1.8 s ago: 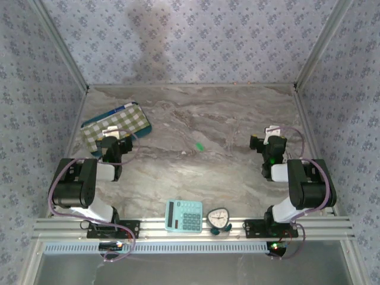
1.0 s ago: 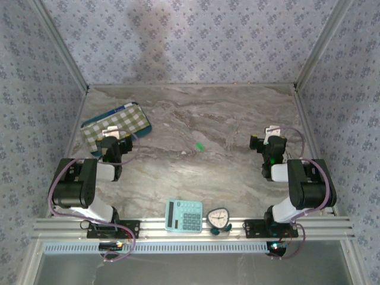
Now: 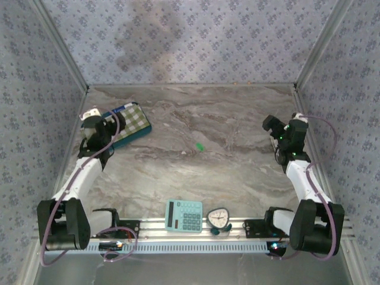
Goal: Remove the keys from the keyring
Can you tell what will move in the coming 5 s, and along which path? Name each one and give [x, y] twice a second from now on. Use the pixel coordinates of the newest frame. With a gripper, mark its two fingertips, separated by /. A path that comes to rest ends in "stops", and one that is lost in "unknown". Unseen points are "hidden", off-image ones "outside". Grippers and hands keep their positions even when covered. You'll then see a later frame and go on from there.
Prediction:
keyring with keys and green tag: [202, 148] [202, 148] [202, 148] [203, 149] [201, 151] [205, 142] [204, 135] [200, 135] [197, 138] [192, 142] [190, 143]
robot's left gripper: [100, 125]/[117, 115] [147, 142]/[156, 140] [155, 162]/[164, 161] [153, 165]/[162, 164] [151, 167]/[161, 165] [152, 161]/[163, 159] [158, 139]/[172, 140] [171, 132]/[183, 142] [178, 137]/[187, 154] [191, 135]/[196, 152] [195, 143]/[197, 151]
robot's right gripper: [270, 118]/[286, 129] [241, 136]/[252, 141] [211, 145]/[221, 146] [199, 144]/[206, 145] [202, 148]/[203, 149] [205, 139]/[205, 139] [205, 123]/[205, 123] [203, 127]/[203, 126] [196, 127]/[197, 127] [190, 133]/[191, 133] [190, 133]/[191, 133]

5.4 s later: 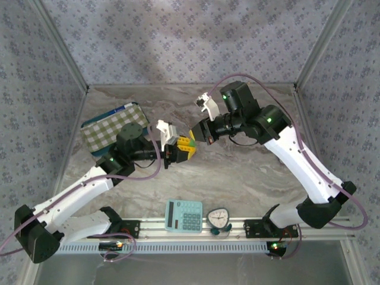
keyring with keys and green tag: [192, 144] [192, 144] [191, 141] [193, 141] [195, 141] [197, 140] stops
robot's left gripper: [195, 146]/[196, 150] [193, 146]/[193, 147] [190, 142]/[191, 142] [196, 145]/[196, 146] [197, 142]/[197, 142] stops
robot's right gripper: [190, 134]/[191, 133] [190, 137]/[193, 135] [208, 136]/[217, 131] [210, 136]/[219, 129] [201, 152]/[202, 144] [205, 153]/[206, 143] [207, 137]/[207, 135] [199, 149]/[199, 146] [204, 150]/[203, 137] [199, 152]/[196, 140] [203, 156]/[199, 147]

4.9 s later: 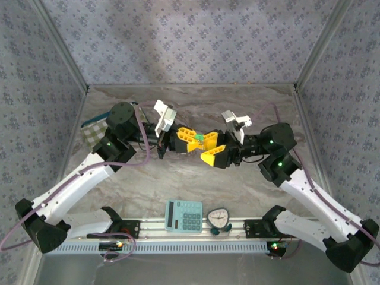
keyring with keys and green tag: [199, 140] [198, 139] [198, 136] [196, 132] [195, 131] [194, 129] [193, 125] stops
robot's left gripper: [200, 141]/[200, 142] [199, 140]/[199, 141] [199, 138]/[199, 139] [197, 136]/[197, 136] [195, 132]/[195, 132] [194, 130]/[195, 130] [193, 126]/[193, 126] [194, 123]/[194, 124] [194, 124]/[194, 125] [193, 123]/[193, 124] [191, 122]/[192, 122]
robot's right gripper: [201, 156]/[197, 146] [205, 155]/[203, 148] [201, 148]/[200, 141] [198, 145]/[198, 139] [196, 141]/[196, 137] [196, 138]/[195, 134] [194, 137]/[194, 132] [195, 132]/[195, 129] [196, 130]/[196, 130] [194, 132]/[194, 129] [192, 131]/[192, 130]

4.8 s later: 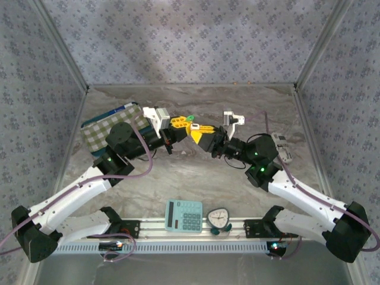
keyring with keys and green tag: [192, 122] [193, 125] [194, 129] [195, 132] [197, 133] [193, 139] [190, 142] [188, 140] stops
robot's left gripper: [192, 122]/[192, 122] [189, 125]/[189, 125] [184, 133]/[186, 135] [168, 133]/[177, 140] [174, 140]/[177, 144] [181, 139]/[185, 144] [188, 142]/[189, 146] [185, 138]/[189, 145] [182, 138]/[185, 145] stops
robot's right gripper: [192, 132]/[192, 130] [196, 128]/[196, 128] [197, 129]/[197, 129] [200, 133]/[200, 133] [200, 132]/[200, 132] [197, 136]/[198, 136] [193, 139]/[193, 139] [192, 139]/[193, 139] [190, 138]/[190, 138] stops

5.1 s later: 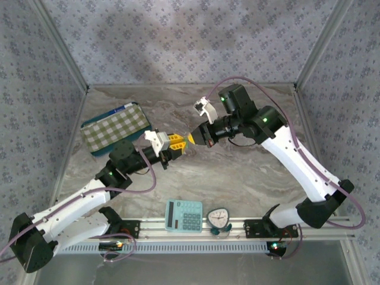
keyring with keys and green tag: [186, 141] [187, 142] [188, 142] [187, 145] [192, 143] [195, 147] [196, 148] [196, 148] [197, 148] [198, 147] [197, 143]
robot's left gripper: [184, 139]/[186, 143] [186, 139]/[186, 139] [186, 139]/[186, 139] [188, 139]/[188, 140] [191, 139]/[191, 139] [194, 142]/[195, 143] [196, 144]/[196, 144] stops
robot's right gripper: [190, 139]/[190, 139] [190, 140]/[190, 140] [193, 141]/[193, 141] [193, 142]/[193, 141] [202, 144]/[204, 143] [201, 142]/[202, 140] [199, 144]/[200, 140] [197, 146]/[198, 143] [199, 144]/[201, 137] [199, 144]/[200, 139] [199, 143]/[199, 143]

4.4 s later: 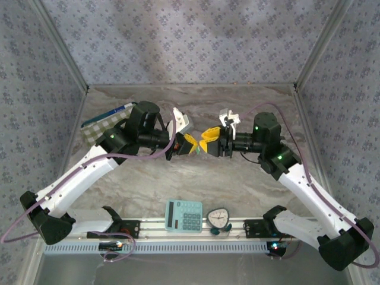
keyring with keys and green tag: [198, 148] [197, 144] [196, 140] [195, 139] [193, 140] [192, 141] [193, 140] [195, 138] [195, 136] stops
robot's left gripper: [197, 145]/[197, 145] [197, 146]/[197, 146] [188, 137]/[190, 142] [181, 128]/[186, 141] [189, 133]/[190, 138] [191, 136]/[191, 136] [191, 135]/[191, 136] [195, 135]/[195, 135] [195, 133]/[195, 133] [193, 130]/[193, 130] [192, 131]/[192, 131]
robot's right gripper: [200, 143]/[202, 137] [199, 143]/[199, 143] [198, 137]/[198, 137] [195, 133]/[195, 133] [193, 135]/[193, 134] [194, 134]/[194, 133] [201, 141]/[203, 131] [194, 144]/[195, 133] [193, 142]/[193, 135] [192, 145]/[192, 137] [191, 144]/[191, 138]

